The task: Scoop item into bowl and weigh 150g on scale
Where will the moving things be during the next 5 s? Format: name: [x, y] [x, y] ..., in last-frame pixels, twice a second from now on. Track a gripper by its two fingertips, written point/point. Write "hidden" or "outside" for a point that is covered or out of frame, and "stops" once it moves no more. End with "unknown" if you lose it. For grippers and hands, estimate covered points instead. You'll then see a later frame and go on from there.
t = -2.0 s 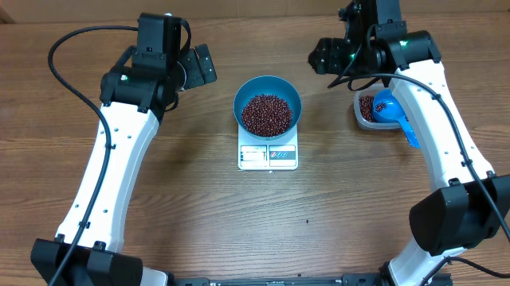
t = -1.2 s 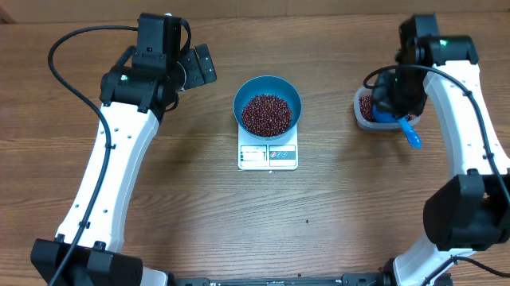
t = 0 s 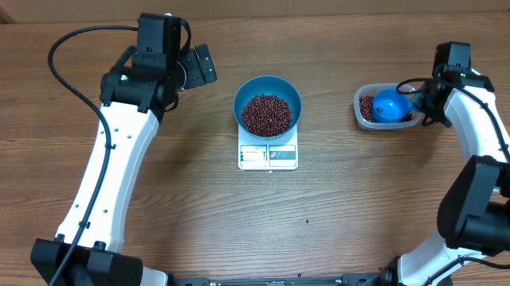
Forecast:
robot's left gripper: [165, 74]/[206, 62] [165, 74]/[206, 62] [165, 74]/[206, 62] [190, 121]/[231, 112] [218, 171]/[256, 166] [229, 167]/[267, 167] stops
robot's right gripper: [433, 108]/[435, 109] [406, 81]/[434, 97] [390, 77]/[422, 97] [389, 77]/[421, 97] [389, 77]/[421, 97] [389, 77]/[421, 97] [389, 77]/[421, 97] [389, 77]/[421, 97] [389, 76]/[421, 96] [414, 50]/[453, 72] [422, 58]/[463, 80]

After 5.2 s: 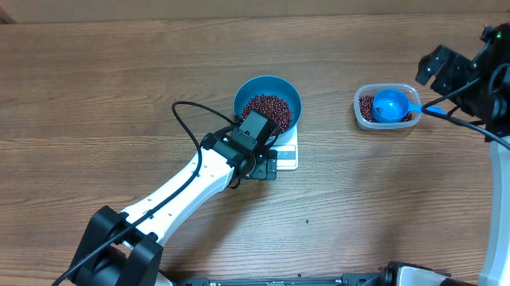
robot's left gripper: [230, 165]/[268, 167] [230, 165]/[268, 166] [230, 165]/[268, 166] [230, 165]/[268, 166] [230, 165]/[268, 166] [230, 165]/[268, 166] [230, 165]/[268, 166] [230, 165]/[268, 166] [231, 164]/[269, 165] [233, 163]/[271, 164] [245, 142]/[282, 142]
robot's right gripper: [422, 66]/[463, 89] [385, 117]/[419, 135] [360, 155]/[393, 164] [355, 175]/[389, 180] [358, 179]/[393, 183] [353, 170]/[390, 167] [363, 160]/[405, 155] stops

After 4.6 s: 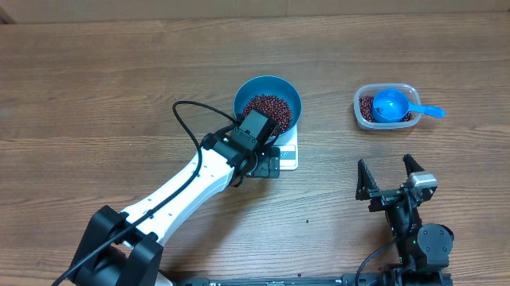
robot's left gripper: [234, 162]/[272, 163] [247, 134]/[285, 136] [222, 119]/[261, 126] [193, 139]/[228, 142] [177, 165]/[213, 167] [150, 168]/[191, 167] [144, 168]/[185, 166] stops

